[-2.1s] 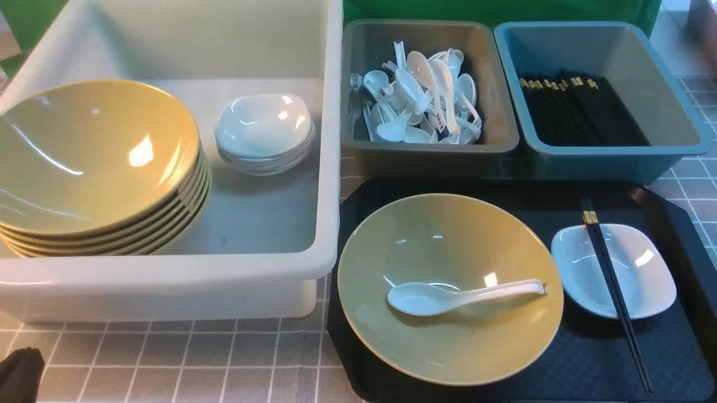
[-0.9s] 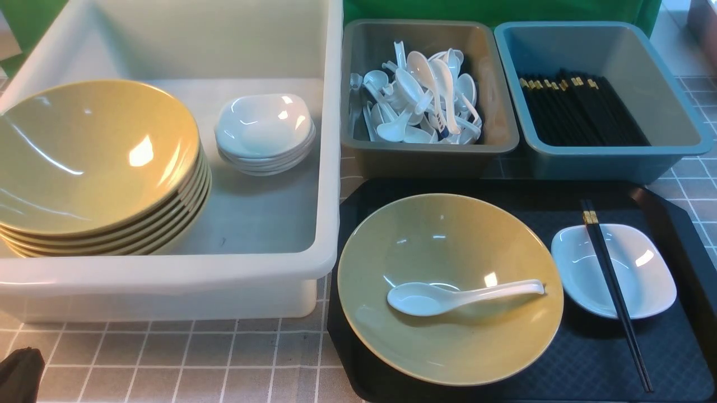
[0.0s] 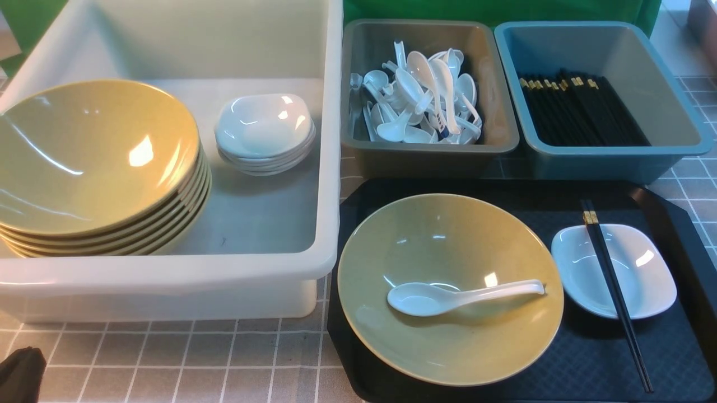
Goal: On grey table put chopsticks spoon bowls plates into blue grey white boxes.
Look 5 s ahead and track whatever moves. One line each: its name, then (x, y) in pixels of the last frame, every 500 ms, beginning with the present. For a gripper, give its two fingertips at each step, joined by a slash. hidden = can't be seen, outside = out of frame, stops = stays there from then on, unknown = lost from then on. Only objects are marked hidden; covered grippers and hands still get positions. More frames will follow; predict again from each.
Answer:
black chopsticks pair: (617, 293) (617, 293) (617, 293) (617, 293) (617, 293) (617, 293) (617, 293) (617, 293) (625, 293) (635, 216) (616, 129)
robot's left gripper: (34, 362)/(34, 362) (92, 347)/(92, 347) (56, 302)/(57, 302) (57, 314)/(57, 314) (267, 271)/(267, 271) (341, 300)/(341, 300) (344, 294)/(345, 294) (336, 314)/(336, 314) (328, 330)/(329, 330) (353, 294)/(353, 294) (437, 123)/(437, 123)
robot's right gripper: outside outside outside outside (633, 256)/(635, 255) (596, 235)/(636, 229) (586, 243)/(618, 241) (589, 245)/(609, 244) (595, 245)/(605, 244) (615, 199)/(624, 198) outside

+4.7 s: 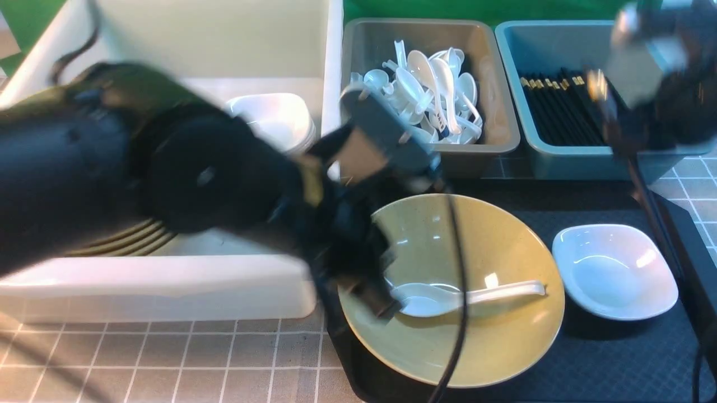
black chopsticks pair: (637, 177) (605, 105) (577, 104) (567, 119) (567, 119) (567, 119) (567, 119) (567, 119) hidden (567, 119) (567, 119)
white soup spoon: (459, 296) (464, 306) (459, 317) (455, 321) (455, 321) (455, 321) (455, 321) (455, 321) (455, 321) (442, 248) (428, 108)
large yellow bowl: (450, 289) (455, 300) (449, 308) stops
small white dish: (614, 271) (622, 280) (618, 287) stops
robot's left gripper: (387, 251)/(388, 252) (437, 88)/(437, 88) (405, 175)/(406, 175) (349, 152)/(350, 152) (340, 186)/(340, 186) (282, 263)/(282, 263) (272, 312)/(272, 312) (280, 315)/(280, 316) (295, 303)/(295, 303) (301, 282)/(301, 282) (270, 109)/(270, 109)
robot's right gripper: (613, 98)/(623, 97) outside (558, 68)/(592, 70) (553, 49)/(592, 41) (561, 17)/(595, 4) (573, 197)/(603, 172) (542, 276)/(559, 236) (496, 280)/(506, 241) (460, 298)/(462, 264) (459, 279)/(459, 270) (439, 53)/(447, 48)

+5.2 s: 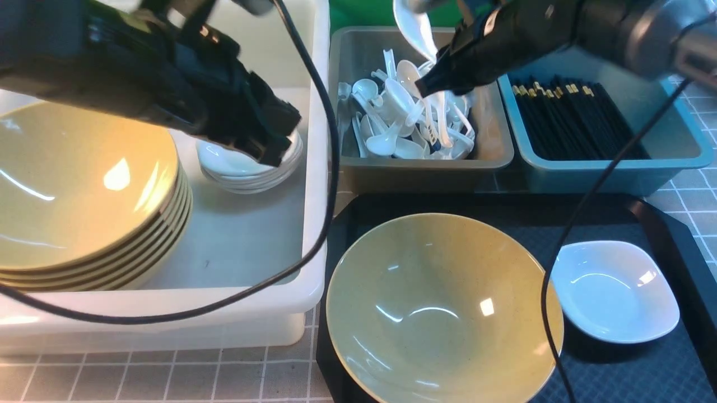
white soup spoon: (425, 47) (427, 79) (428, 97) stops
large yellow bowl: (445, 310) (445, 310) (445, 310) (449, 311) (379, 258) (188, 122) (80, 136) (57, 168) stops
robot's left gripper: (291, 122)/(291, 122) (335, 132)/(340, 137) (379, 187)/(408, 223) (388, 217)/(411, 247) (405, 224)/(406, 226) (133, 30)/(135, 30) outside outside outside (414, 178)/(414, 178) (541, 241)/(557, 257)
robot's right gripper: (432, 54)/(442, 50) (443, 42)/(484, 23) (565, 25)/(598, 7) (620, 132)/(641, 119) (606, 141)/(619, 130) (543, 111)/(543, 111) (526, 108)/(526, 108) (521, 99)/(521, 99) (506, 85)/(507, 84) outside outside

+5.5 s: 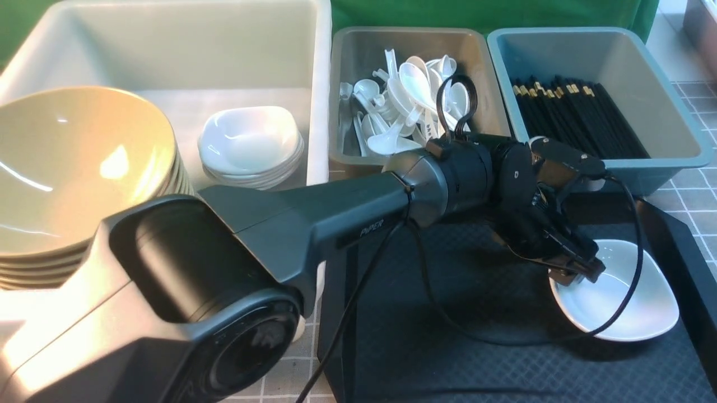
small white dish: (614, 290) (587, 279) (380, 67) (211, 94) (237, 119) (243, 135) (252, 138) stops
robot's left gripper: (549, 253)/(583, 275) (586, 258)/(588, 259) (323, 3)/(325, 4) (180, 59)/(181, 60) (216, 88)/(224, 91) (183, 22)/(218, 42) outside (65, 154)/(65, 154) (7, 278)/(7, 278) (0, 279)/(0, 279) (0, 279)/(0, 279)
robot's right gripper: outside outside (619, 180)/(621, 178) (433, 134)/(435, 131) (427, 112)/(429, 109) (428, 127)/(430, 123) (424, 81)/(428, 76) (485, 56)/(490, 51) (661, 99)/(669, 91) (680, 113)/(689, 103) (683, 106)/(691, 99)

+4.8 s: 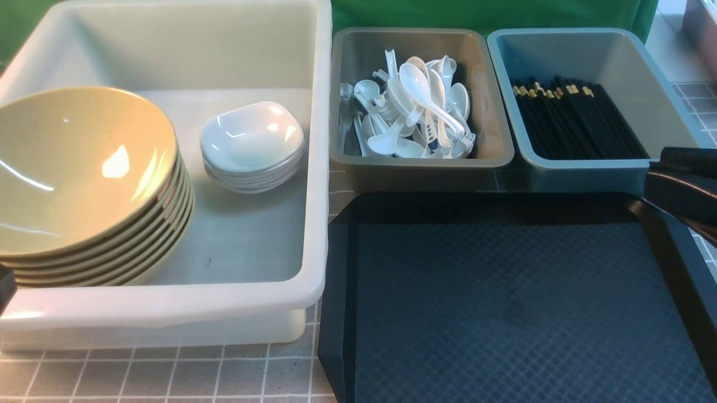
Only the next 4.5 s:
robot's left gripper: (0, 279)/(0, 279) (0, 279)/(0, 279) (0, 279)/(0, 279) (1, 279)/(1, 279) (1, 279)/(1, 279) outside (35, 363)/(35, 363) stops
robot's right gripper: (679, 113)/(690, 102) outside outside outside stops

